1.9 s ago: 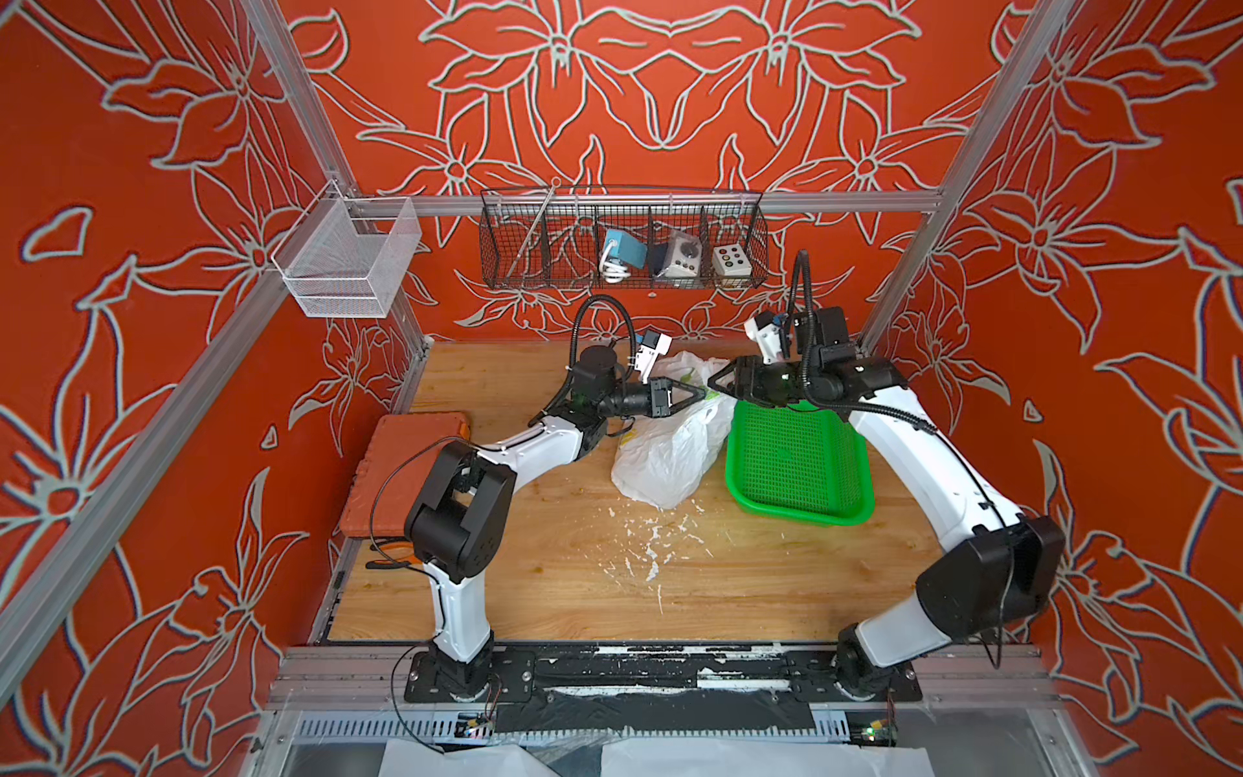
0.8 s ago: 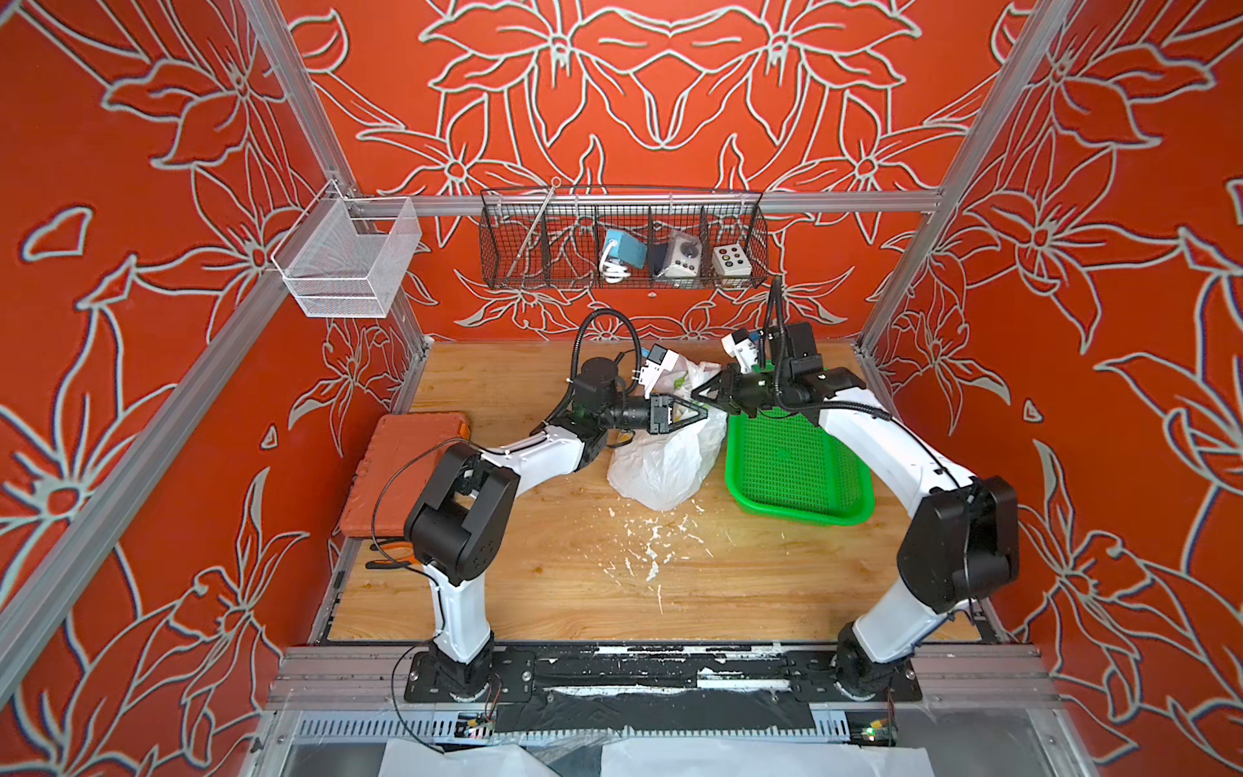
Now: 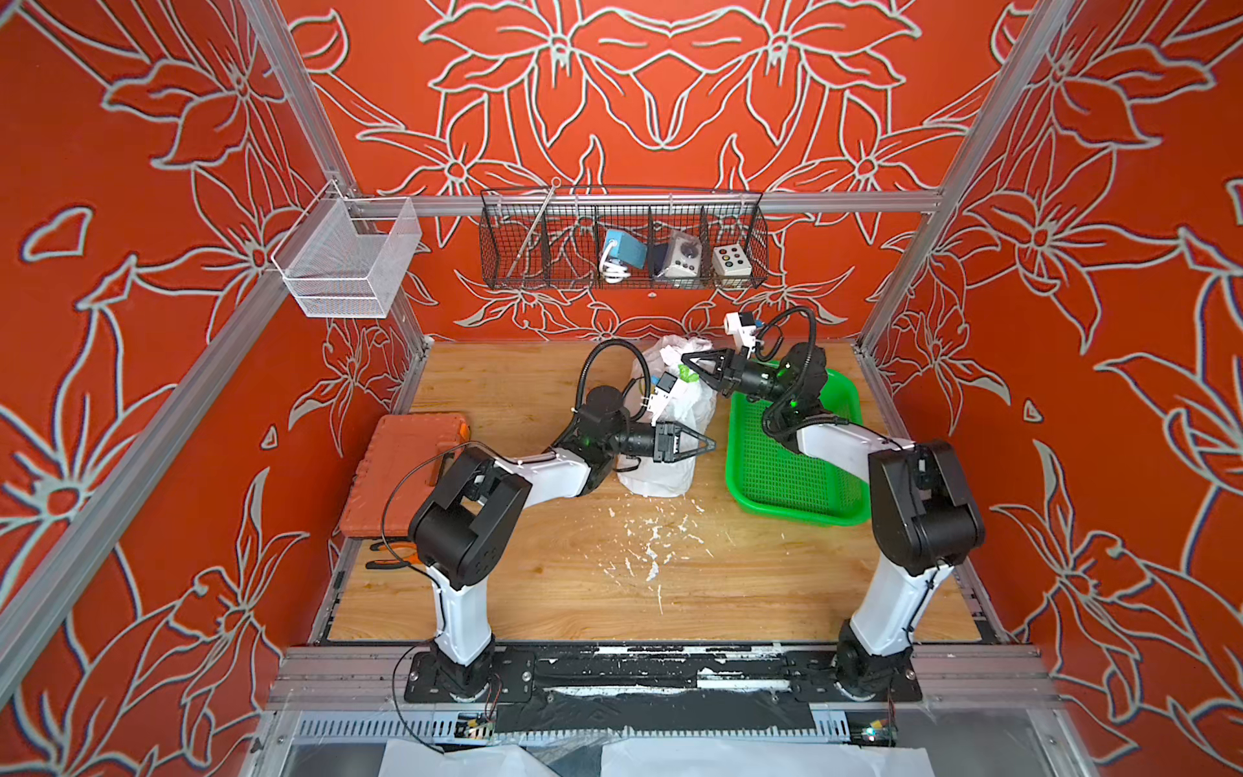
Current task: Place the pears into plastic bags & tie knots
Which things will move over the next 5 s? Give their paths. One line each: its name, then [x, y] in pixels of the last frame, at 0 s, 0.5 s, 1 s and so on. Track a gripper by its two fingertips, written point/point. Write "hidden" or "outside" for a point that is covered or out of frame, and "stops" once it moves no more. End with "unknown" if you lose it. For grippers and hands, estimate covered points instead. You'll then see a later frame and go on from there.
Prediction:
robot's left gripper: [714, 445]/[714, 445] [653, 352]/[656, 352] [686, 363]/[690, 361] [667, 363]/[673, 359] [687, 364]/[692, 362] [683, 375]/[688, 371] [690, 363]/[692, 362] [687, 380]/[689, 379] stops
robot's right gripper: [683, 357]/[683, 357] [695, 365]/[695, 365] [694, 370]/[694, 370] [694, 373]/[694, 373] [693, 374]/[693, 375] [693, 376]/[693, 376] [693, 376]/[693, 377] [693, 379]/[693, 379] [711, 369]/[711, 377] [710, 420]/[715, 427] [695, 404]/[703, 410]

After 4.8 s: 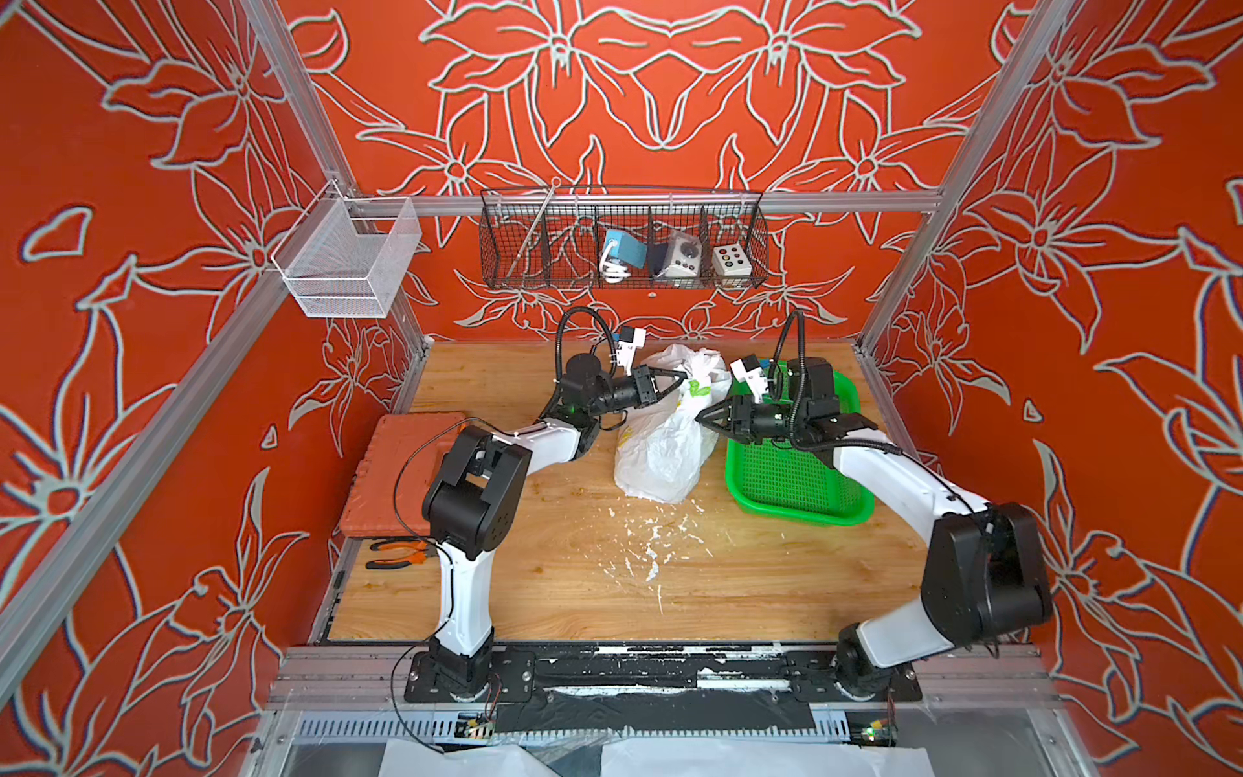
robot's left gripper: [686, 377]/[686, 377] [686, 377]/[686, 377] [680, 376]/[680, 376] [659, 361]/[662, 359] [695, 377]/[702, 374] [686, 383]/[696, 378] [699, 378]/[705, 375] [703, 386]/[707, 384] [695, 386]/[695, 385] [670, 366]/[672, 365] [691, 383]/[698, 378]

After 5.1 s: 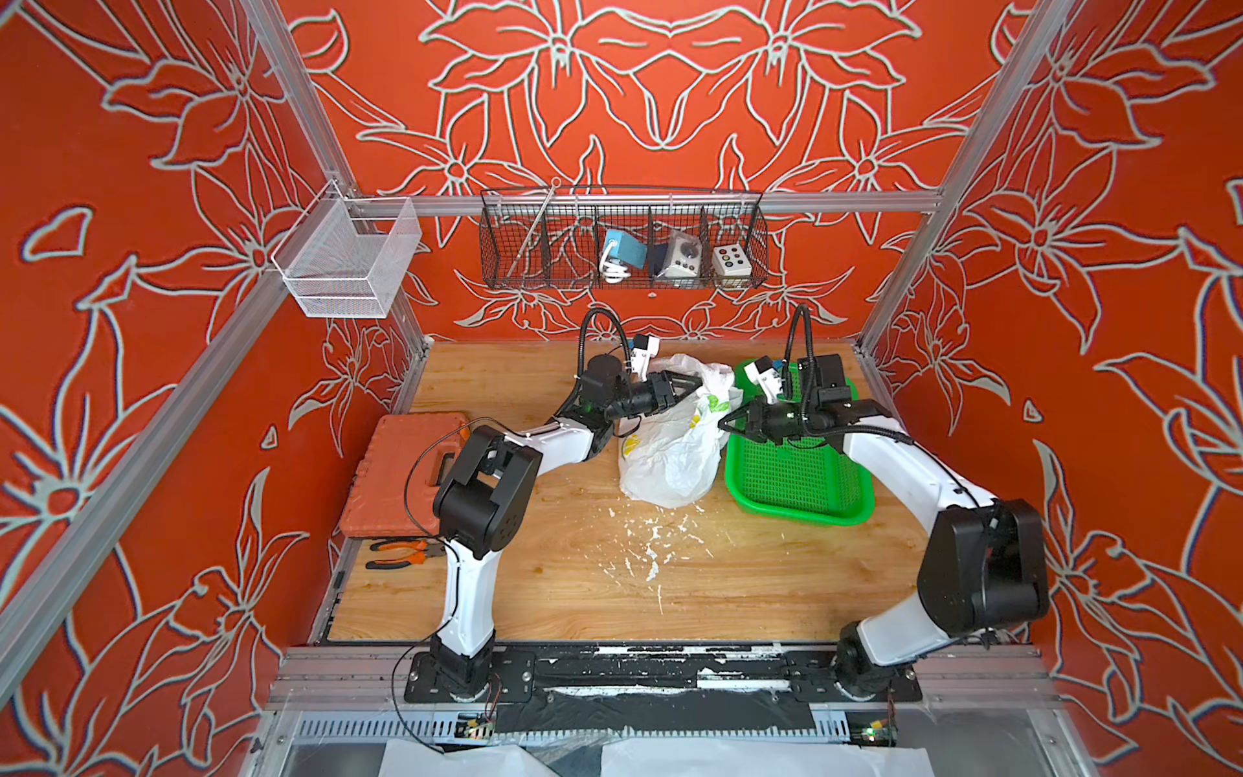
robot's left gripper: [694, 388]/[701, 383] [710, 385]/[712, 384] [715, 388]/[719, 387] [695, 389]/[696, 389] [674, 373]/[675, 373] [681, 362]/[687, 360] [687, 382]/[697, 378] [702, 392]/[710, 389] [718, 391]/[718, 391] [691, 381]/[691, 381] [656, 385]/[657, 384]
robot's right gripper: [719, 423]/[719, 424] [718, 424]/[719, 424] [718, 424]/[719, 424] [720, 425]/[721, 425] [720, 426]/[725, 429] [718, 429]/[718, 430] [717, 430]/[718, 430] [717, 430]/[717, 430] [717, 432]/[718, 432] [734, 435]/[735, 436] [746, 434]/[747, 435]

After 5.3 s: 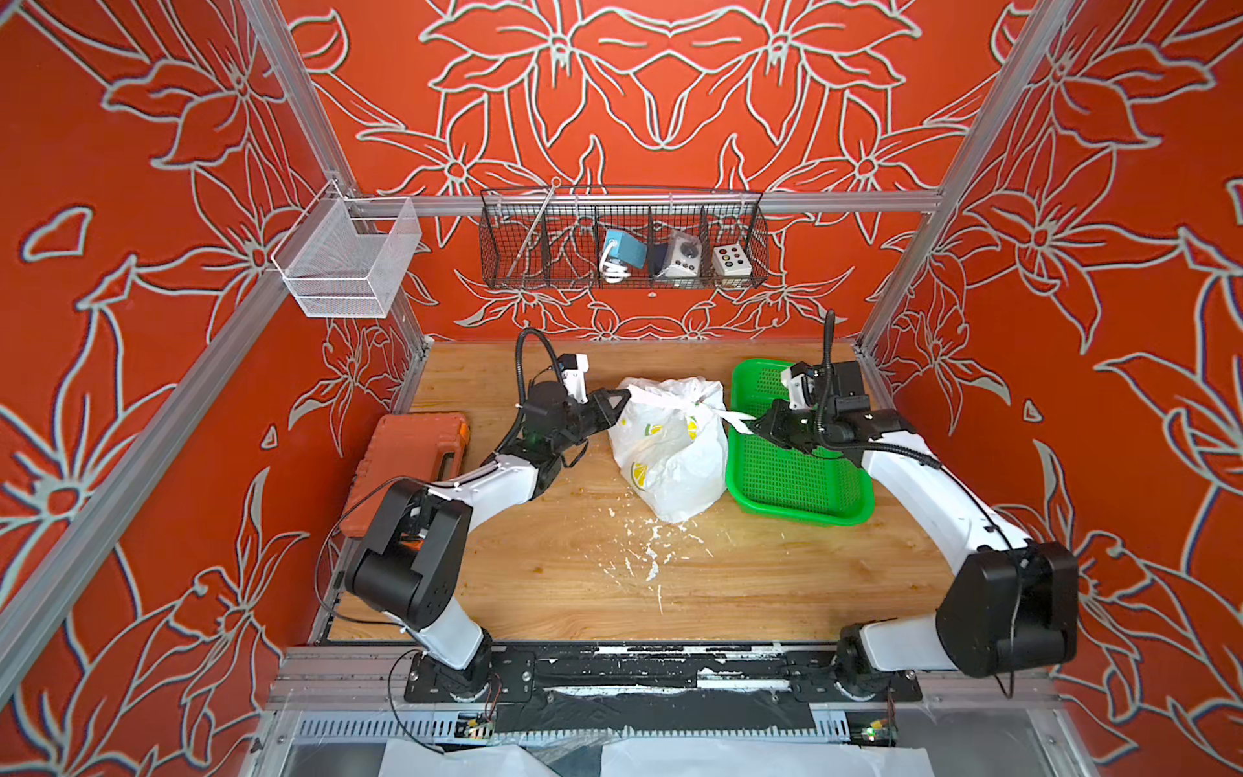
robot's left gripper: [626, 392]/[627, 392] [603, 375]/[611, 370] [657, 394]/[671, 386] [680, 389]/[691, 382] [678, 397]/[678, 397] [624, 402]/[624, 402] [609, 392]/[612, 389] [548, 346]/[572, 337] [474, 439]/[515, 432] [492, 468]/[530, 467] [491, 464]/[536, 464]
robot's right gripper: [755, 426]/[755, 426] [768, 423]/[769, 423] [761, 425]/[762, 426] [761, 426]/[762, 426] [767, 427]/[768, 427] [771, 422]/[772, 423] [761, 411]/[765, 415] [805, 369]/[842, 395] [831, 440]/[882, 452] [798, 454]/[847, 456] [797, 448]/[846, 450]

